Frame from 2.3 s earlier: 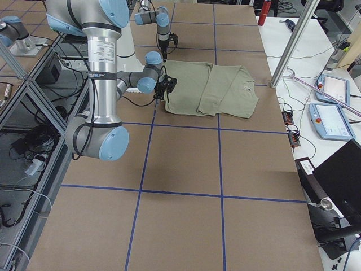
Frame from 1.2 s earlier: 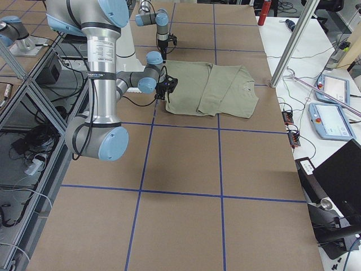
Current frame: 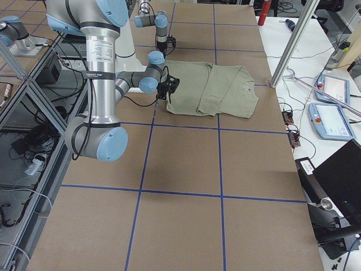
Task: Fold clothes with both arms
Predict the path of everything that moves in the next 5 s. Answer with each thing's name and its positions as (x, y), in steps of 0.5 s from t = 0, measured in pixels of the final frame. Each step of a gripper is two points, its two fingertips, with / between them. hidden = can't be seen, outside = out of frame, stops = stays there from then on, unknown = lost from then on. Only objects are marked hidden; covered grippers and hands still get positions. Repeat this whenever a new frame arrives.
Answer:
olive green shirt: (210, 89) (210, 88) (209, 87) (209, 86) (202, 84) (196, 81) (192, 80) (196, 80) (201, 81) (203, 81) (204, 81)
robot's left gripper: (162, 61)/(162, 64) (162, 62)/(162, 64) (162, 62)/(162, 62) (160, 54)/(161, 54) (158, 46)/(158, 46) (146, 39)/(146, 40) (143, 37)/(143, 37) (160, 35)/(160, 35) (181, 36)/(181, 37) (200, 41)/(201, 41) (211, 47)/(211, 47)
robot's right gripper: (165, 99)/(165, 100) (165, 99)/(165, 100) (166, 99)/(166, 99) (165, 95)/(165, 95) (160, 88)/(159, 88) (146, 79)/(146, 79) (144, 75)/(144, 76) (162, 77)/(162, 78) (189, 77)/(189, 77) (207, 81)/(206, 81) (217, 89)/(217, 89)

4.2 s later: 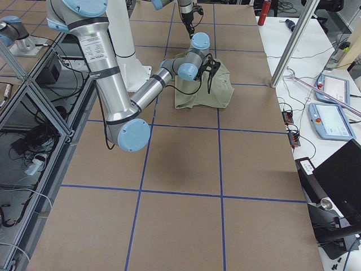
robot's left gripper: (190, 39)/(190, 39) (206, 43)/(207, 44) (212, 49)/(212, 49) (212, 50)/(213, 51) (216, 54)/(217, 54) (218, 53)/(218, 53) (219, 53)/(219, 53) (219, 53)/(219, 53) (219, 53)/(219, 53) (217, 50)/(221, 54) (216, 47)/(221, 52)
robot's right gripper: (198, 78)/(198, 79) (212, 84)/(212, 84) (220, 94)/(220, 94) (222, 97)/(222, 97) (223, 94)/(223, 95) (225, 94)/(224, 95) (228, 97)/(227, 97) (229, 97)/(229, 98) (229, 96)/(228, 96) (230, 92)/(226, 99) (220, 89)/(214, 100)

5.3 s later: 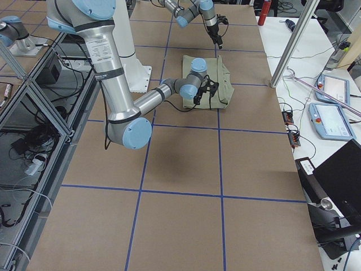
olive green shirt: (206, 82) (206, 82) (206, 82) (206, 82) (206, 82) (202, 85) (197, 89) (190, 92) (182, 95) (176, 97) (176, 97)
robot's left gripper: (215, 45)/(220, 50) (215, 44)/(219, 49) (214, 44)/(219, 49) (214, 44)/(219, 49) (214, 44)/(219, 49) (214, 45)/(219, 49) (214, 44)/(219, 49) (213, 43)/(218, 48) (212, 43)/(216, 48) (197, 51)/(200, 56) (179, 61)/(182, 66)
robot's right gripper: (205, 93)/(199, 104) (194, 98)/(189, 109) (190, 99)/(185, 109) (190, 99)/(185, 109) (188, 103)/(187, 106) (187, 104)/(187, 104) (173, 104)/(172, 105) (147, 106)/(147, 107) (142, 99)/(139, 104) (162, 85)/(155, 97) (181, 77)/(174, 90)

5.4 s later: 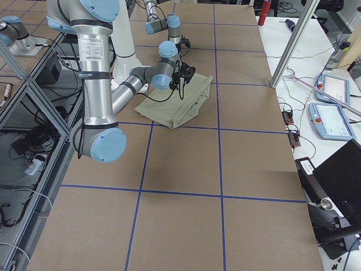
olive green shirt: (176, 97) (176, 97) (177, 97) (177, 96) (180, 94) (190, 88) (200, 82) (204, 82) (209, 83) (212, 83) (212, 83)
robot's left gripper: (174, 64)/(178, 69) (175, 65)/(179, 71) (176, 66)/(179, 71) (177, 68)/(178, 69) (186, 63)/(186, 64) (201, 61)/(202, 61) (217, 57)/(218, 58) (230, 62)/(230, 63) (239, 65)/(240, 65) (243, 59)/(245, 63) (236, 54)/(238, 59)
robot's right gripper: (185, 76)/(177, 89) (185, 76)/(178, 89) (185, 76)/(178, 89) (186, 76)/(178, 88) (188, 75)/(180, 87) (191, 74)/(183, 87) (192, 73)/(184, 86) (192, 75)/(184, 88) (192, 74)/(184, 87) (192, 77)/(184, 90) (190, 85)/(185, 97)

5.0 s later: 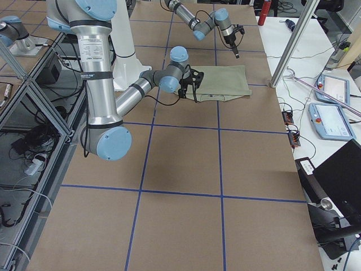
robot's left gripper: (235, 54)/(238, 59) (224, 45)/(225, 50) (218, 41)/(219, 45) (217, 41)/(217, 45) (216, 41)/(217, 46) (216, 41)/(217, 46) (216, 41)/(217, 46) (215, 42)/(216, 47) stops
robot's right gripper: (190, 85)/(185, 97) (190, 81)/(188, 92) (186, 81)/(189, 90) (184, 80)/(187, 87) (181, 83)/(185, 90) (180, 86)/(184, 92) (180, 88)/(184, 94) (181, 90)/(185, 96) (183, 97)/(188, 104) (189, 93)/(194, 100) (192, 86)/(197, 93)

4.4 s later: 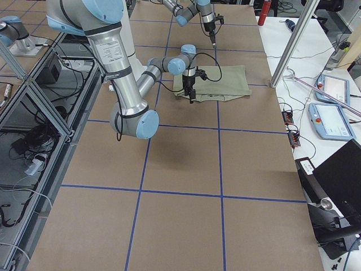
robot's right gripper: (186, 96)/(191, 104) (192, 86)/(197, 93) (189, 86)/(195, 93) (189, 89)/(194, 96) (188, 90)/(194, 97) (188, 92)/(194, 99) (191, 96)/(196, 103) (192, 100)/(197, 107) (199, 92)/(203, 99) (206, 88)/(211, 95) (216, 92)/(221, 99)

